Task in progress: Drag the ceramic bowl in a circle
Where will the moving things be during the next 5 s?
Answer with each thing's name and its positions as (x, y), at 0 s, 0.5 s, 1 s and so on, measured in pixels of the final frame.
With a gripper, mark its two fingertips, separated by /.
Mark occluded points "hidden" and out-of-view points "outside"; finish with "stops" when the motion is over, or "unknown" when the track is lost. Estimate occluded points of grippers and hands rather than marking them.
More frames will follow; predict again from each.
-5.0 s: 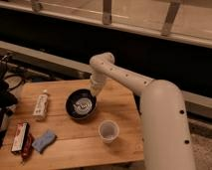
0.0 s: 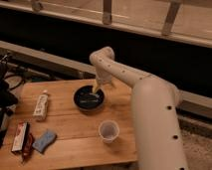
black ceramic bowl: (89, 99) (88, 101) (87, 102) (86, 104) (85, 106) (84, 107) (83, 109) (81, 111) (80, 112) (80, 113) (83, 108)
robot's right gripper: (96, 94)/(114, 89) (105, 99)/(123, 98) (104, 100)/(117, 99) (109, 101)/(112, 100) (108, 106)/(111, 106) (101, 105)/(103, 104) (95, 105)/(97, 103) (94, 106)/(96, 105) (93, 107)/(96, 105) (93, 107)/(95, 106) (94, 101)/(97, 100)

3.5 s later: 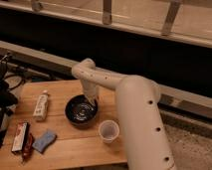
black ceramic bowl: (81, 111) (80, 112) (80, 113) (83, 108) (83, 108) (83, 107) (83, 107) stops
robot's right gripper: (94, 106)/(96, 105) (93, 107)/(96, 105) (93, 107)/(95, 106) (94, 101)/(97, 100) (96, 93)/(99, 92) (101, 85)/(104, 85) (110, 89)/(112, 88) (103, 93)/(106, 92) (98, 96)/(101, 95) (91, 98)/(100, 94) (85, 99)/(103, 92)

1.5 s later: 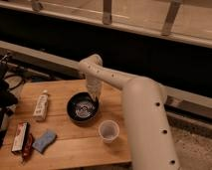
robot's right gripper: (94, 101)/(97, 100) (96, 93)/(99, 92) (101, 85)/(104, 85) (110, 89)/(112, 88) (103, 93)/(106, 92) (98, 96)/(101, 95) (91, 98)/(100, 94) (85, 99)/(103, 92) (83, 99)/(103, 91) (83, 98)/(101, 91) (90, 97)/(109, 91)

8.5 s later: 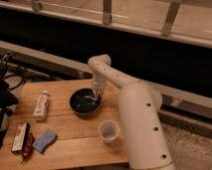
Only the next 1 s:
black ceramic bowl: (85, 102) (83, 98) (82, 101)

